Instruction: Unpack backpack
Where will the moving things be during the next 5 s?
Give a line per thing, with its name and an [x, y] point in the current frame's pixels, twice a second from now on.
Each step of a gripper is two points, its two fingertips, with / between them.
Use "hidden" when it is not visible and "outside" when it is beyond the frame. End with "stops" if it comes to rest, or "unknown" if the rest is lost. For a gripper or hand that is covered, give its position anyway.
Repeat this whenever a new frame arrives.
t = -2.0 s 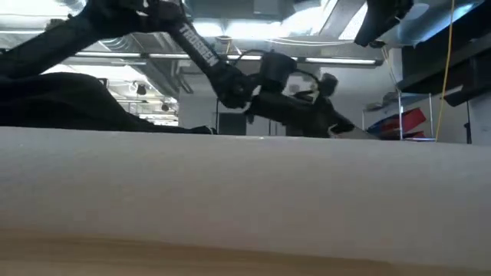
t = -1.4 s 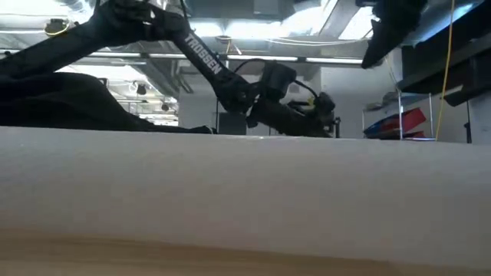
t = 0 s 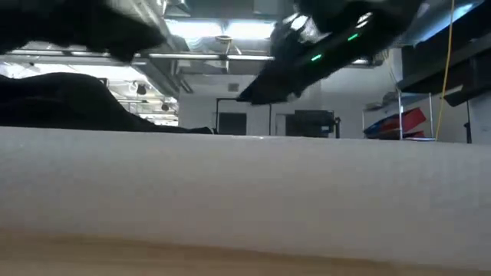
black backpack: [81, 130] [77, 130] [77, 130] [77, 130] [76, 129] [78, 128] [117, 128] [176, 130] [196, 131] [205, 131] [211, 132]
left gripper: [166, 40]/[160, 42] [95, 76]/[91, 81] [106, 67]/[102, 71] [113, 58]/[109, 61] [107, 51]/[103, 54] [104, 48]/[100, 51] [107, 50]/[103, 53] [131, 57]/[126, 60] [155, 82]/[150, 86] [179, 110]/[172, 117] [194, 126]/[187, 134]
right gripper: [236, 100]/[252, 103] [173, 140]/[186, 147] [239, 146]/[250, 151] [276, 149]/[287, 153] [198, 140]/[209, 145] [181, 143]/[188, 146] [250, 154]/[255, 155] [317, 153]/[322, 155] [316, 124]/[321, 127] [299, 89]/[304, 93] [255, 82]/[261, 87]

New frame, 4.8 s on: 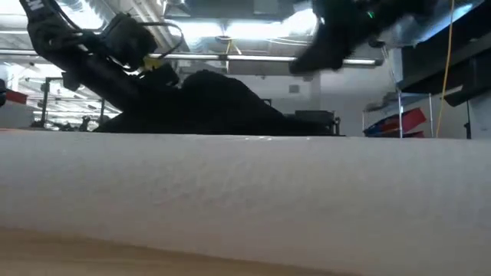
left gripper: [193, 127]/[186, 135] [194, 125]/[188, 133] [199, 126]/[196, 130] [199, 126]/[196, 130] [199, 126]/[196, 130] [199, 126]/[196, 130] [199, 126]/[196, 130] [199, 126]/[196, 130] [193, 133]/[190, 137] [187, 140]/[184, 143] [181, 145]/[178, 148]
right gripper: [289, 67]/[294, 73] [203, 103]/[211, 107] [219, 120]/[230, 123] [229, 125]/[238, 128] [238, 131]/[245, 133] [237, 126]/[245, 127] [230, 113]/[240, 115] [223, 100]/[234, 102] [222, 107]/[232, 110] [220, 115]/[230, 117] [220, 123]/[230, 125]

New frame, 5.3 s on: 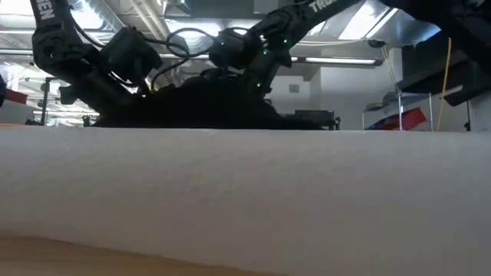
black backpack: [209, 133] [209, 133] [209, 133] [224, 133] [238, 133] [249, 133] [253, 133] [258, 131] [262, 130] [264, 123] [263, 123]
left gripper: [180, 146]/[177, 150] [180, 146]/[177, 150] [180, 146]/[177, 150] [190, 141]/[186, 145] [199, 136]/[196, 140] [206, 143]/[203, 146] [207, 143]/[204, 146] [208, 141]/[205, 144] [208, 138]/[205, 141] [202, 134]/[199, 137] [201, 133]/[198, 136]
right gripper: [223, 127]/[232, 129] [215, 122]/[224, 124] [234, 140]/[242, 141] [234, 133]/[242, 134] [235, 126]/[242, 127] [238, 130]/[245, 132] [241, 132]/[249, 133] [228, 112]/[240, 115] [219, 94]/[235, 98] [246, 103]/[261, 106] [254, 107]/[266, 110]

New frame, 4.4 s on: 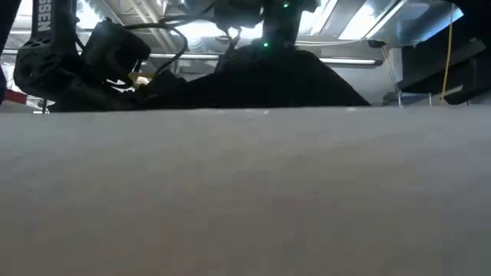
black backpack: [264, 123] [263, 123] [263, 123] [262, 123] [265, 123] [266, 122] [264, 123] [261, 125] [259, 126] [254, 132] [249, 138]
left gripper: [202, 134]/[199, 137] [201, 133]/[198, 136] [201, 132]/[198, 135] [201, 132]/[198, 135] [207, 125]/[204, 128] [213, 120]/[209, 123] [234, 112]/[231, 116] [256, 104]/[253, 108] [278, 96]/[275, 100] [268, 109]/[265, 113] [259, 123]/[255, 126]
right gripper: [245, 103]/[260, 106] [252, 106]/[265, 109] [260, 110]/[270, 112] [262, 101]/[269, 103] [253, 88]/[259, 90] [305, 67]/[310, 67] [288, 58]/[294, 59] [272, 50]/[277, 51] [255, 41]/[261, 43] [255, 62]/[260, 64] [254, 84]/[260, 86]

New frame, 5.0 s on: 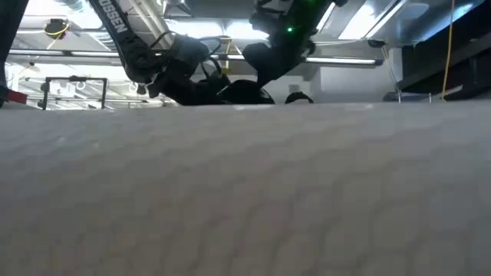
left gripper: [259, 123]/[255, 126] [253, 126]/[250, 129] [247, 130]/[244, 133] [242, 133]/[239, 136] [242, 133]/[239, 136] [242, 133]/[239, 136] [242, 133]/[239, 136] [242, 133]/[239, 136] [242, 133]/[239, 136] [242, 134]/[239, 137] [242, 127]/[239, 130]
right gripper: [254, 84]/[260, 86] [251, 88]/[261, 89] [247, 92]/[261, 93] [245, 95]/[262, 96] [242, 93]/[259, 94] [227, 79]/[248, 85] [210, 58]/[233, 69] [199, 54]/[219, 65] [291, 56]/[285, 77] [312, 119]/[321, 133] [317, 120]/[324, 133]

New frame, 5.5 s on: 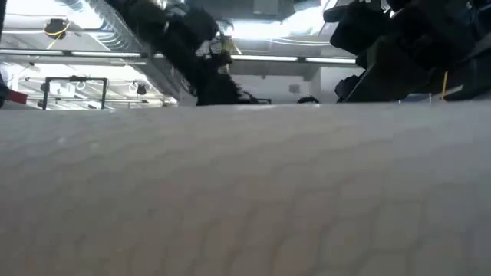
black backpack: [245, 138] [237, 133] [236, 133] [231, 138] [232, 142] stops
white pouch with orange trim: [249, 191] [249, 191] [249, 191] [249, 191] [249, 191] [249, 191] [249, 191] [249, 202] [251, 212] [329, 141] [345, 113]
left gripper: [237, 110]/[234, 113] [227, 84]/[224, 87] [224, 85]/[221, 88] [206, 107]/[203, 109] [214, 110]/[209, 112] [224, 100]/[219, 103] [214, 75]/[209, 78] [150, 159]/[114, 172] [156, 173]/[144, 180] [219, 92]/[210, 90] [234, 55]/[227, 56]
right gripper: [320, 120]/[327, 134] [288, 92]/[291, 102] [260, 99]/[269, 114] [269, 126]/[278, 137] [275, 130]/[282, 141] [273, 112]/[275, 136] [288, 47]/[280, 80] [305, 24]/[292, 68] [321, 7]/[303, 60] [335, 8]/[316, 59] outside

